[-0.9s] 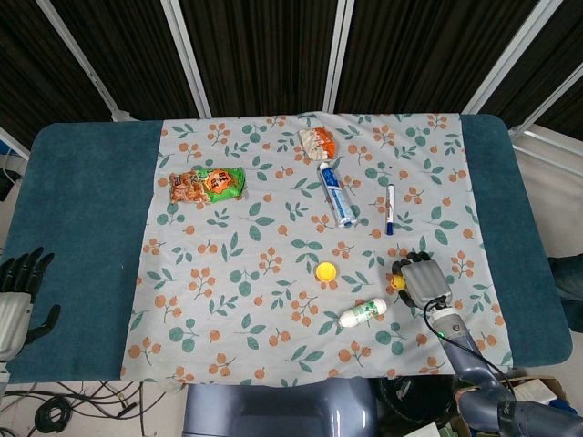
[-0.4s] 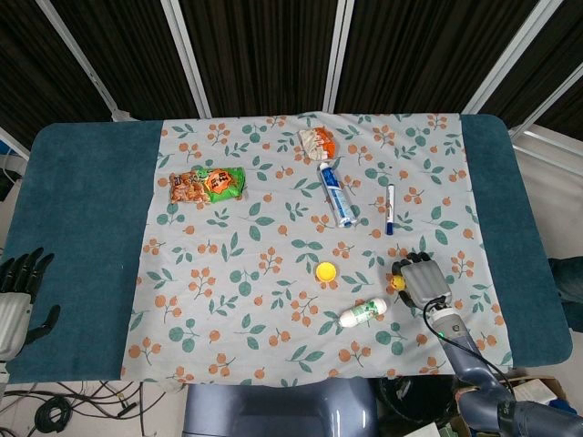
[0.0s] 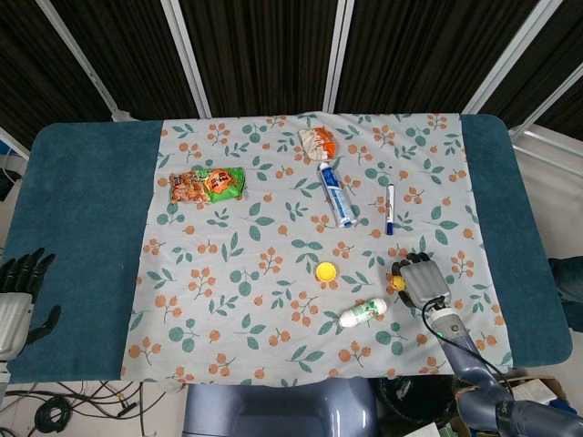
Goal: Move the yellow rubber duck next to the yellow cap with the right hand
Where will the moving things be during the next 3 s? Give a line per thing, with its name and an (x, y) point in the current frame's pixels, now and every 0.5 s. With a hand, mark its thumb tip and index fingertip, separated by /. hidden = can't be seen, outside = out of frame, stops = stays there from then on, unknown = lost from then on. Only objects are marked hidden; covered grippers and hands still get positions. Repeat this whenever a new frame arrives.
yellow rubber duck: (398, 282) (394, 285) (374, 270) (341, 264) (332, 268) (326, 271) (326, 271)
right robot hand: (401, 291)/(395, 273) (396, 293)/(392, 275) (376, 280)/(369, 260) (344, 273)/(335, 254) (338, 277)/(329, 257) (335, 281)/(323, 258) (341, 283)/(325, 249)

